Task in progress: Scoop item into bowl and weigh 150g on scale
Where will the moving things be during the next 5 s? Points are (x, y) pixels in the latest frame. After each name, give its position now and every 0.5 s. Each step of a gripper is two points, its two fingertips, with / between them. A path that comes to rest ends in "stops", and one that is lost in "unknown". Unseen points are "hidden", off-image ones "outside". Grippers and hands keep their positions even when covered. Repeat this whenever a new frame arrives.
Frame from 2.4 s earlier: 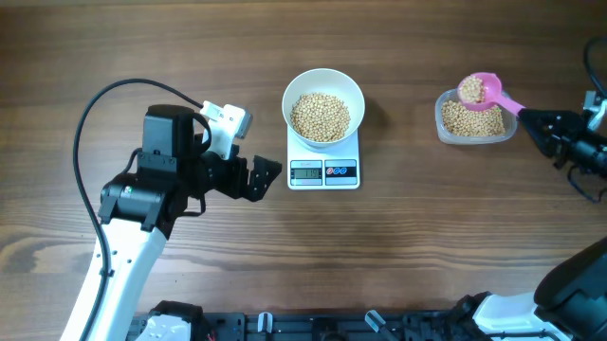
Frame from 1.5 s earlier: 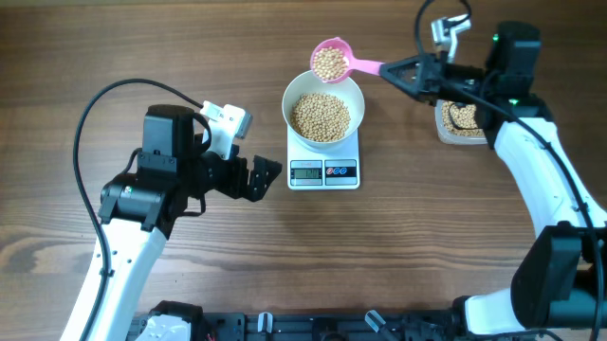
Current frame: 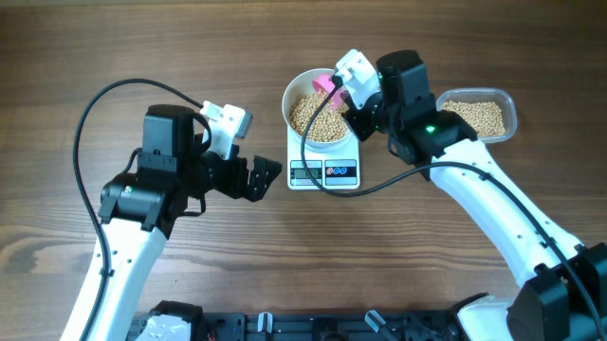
pink plastic scoop: (330, 88) (324, 91) (318, 95) (322, 81) (344, 65) (344, 69) (338, 69) (336, 71) (338, 86) (340, 103) (318, 104)
robot's right gripper: (345, 95)/(345, 95) (340, 94)/(340, 94) (342, 95)/(343, 95) (344, 88)/(344, 87) (377, 74)/(377, 74) (371, 76)/(372, 76) (359, 74)/(359, 73) (358, 74)/(359, 74) (356, 100)/(357, 100) (359, 98)/(360, 98) (335, 109)/(335, 109)

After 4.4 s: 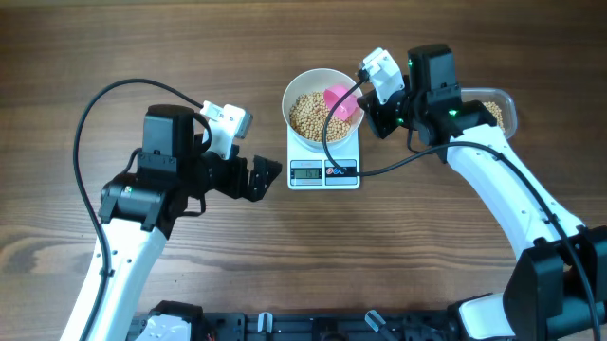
pink plastic scoop: (345, 102) (319, 105) (315, 99) (345, 69) (341, 75) (351, 71) (351, 79) (340, 81) (332, 79) stops
robot's right gripper: (361, 100)/(361, 100) (336, 107)/(336, 107) (333, 100)/(334, 100) (365, 76)/(365, 76) (366, 79)/(367, 79) (377, 76)/(377, 76) (377, 82)/(377, 82) (363, 84)/(363, 84) (358, 82)/(358, 82) stops

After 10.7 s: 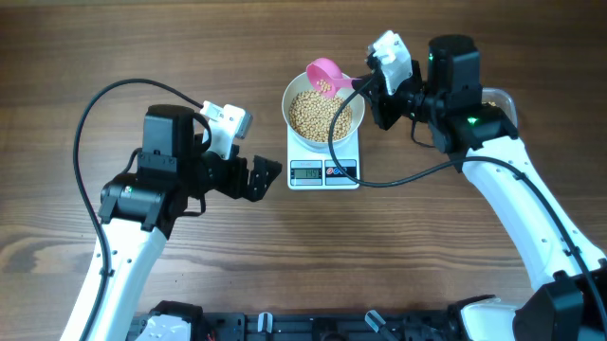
pink plastic scoop: (331, 79) (332, 86) (332, 82) (331, 89) (329, 96) (320, 81) (318, 78) (319, 80) (320, 81) (321, 89) (319, 83)
robot's right gripper: (356, 83)/(356, 82) (356, 90)/(356, 90) (356, 86)/(356, 86) (353, 87)/(353, 86) (354, 98)/(354, 98) (347, 81)/(348, 81) (346, 82)/(346, 82) (345, 80)/(346, 80) (347, 85)/(347, 85) (347, 92)/(347, 92) (345, 87)/(345, 86)

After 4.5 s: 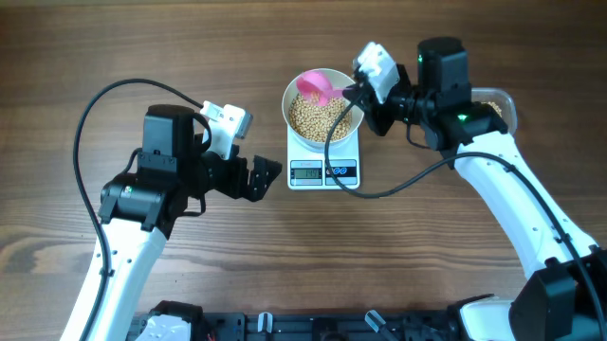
pink plastic scoop: (321, 89) (319, 83) (315, 83) (322, 90) (319, 82) (358, 73) (443, 74) (492, 92) (497, 113) (491, 120) (486, 120)
robot's right gripper: (347, 92)/(347, 92) (345, 87)/(345, 86) (342, 86)/(342, 86) (343, 89)/(343, 89) (348, 83)/(348, 83) (374, 58)/(374, 58) (488, 65)/(488, 65) (529, 106)/(530, 106) (517, 121)/(517, 122) (519, 115)/(521, 117) (497, 102)/(512, 123)

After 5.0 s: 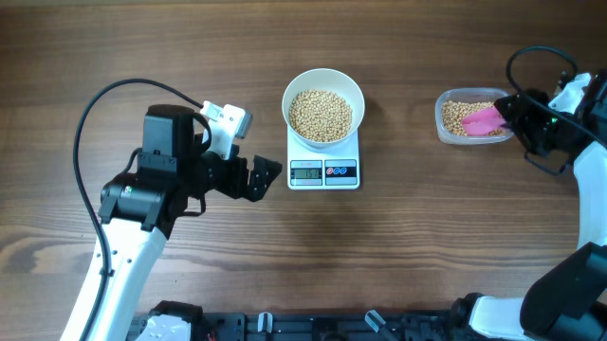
robot's right gripper: (497, 102)/(512, 123) (493, 95)/(519, 125) (495, 92)/(524, 120) (496, 100)/(526, 129) (498, 100)/(526, 132) (524, 87)/(566, 111) (516, 89)/(560, 105) (525, 77)/(546, 111) (507, 115)/(558, 125) (477, 181)/(544, 173) (439, 191)/(500, 168)

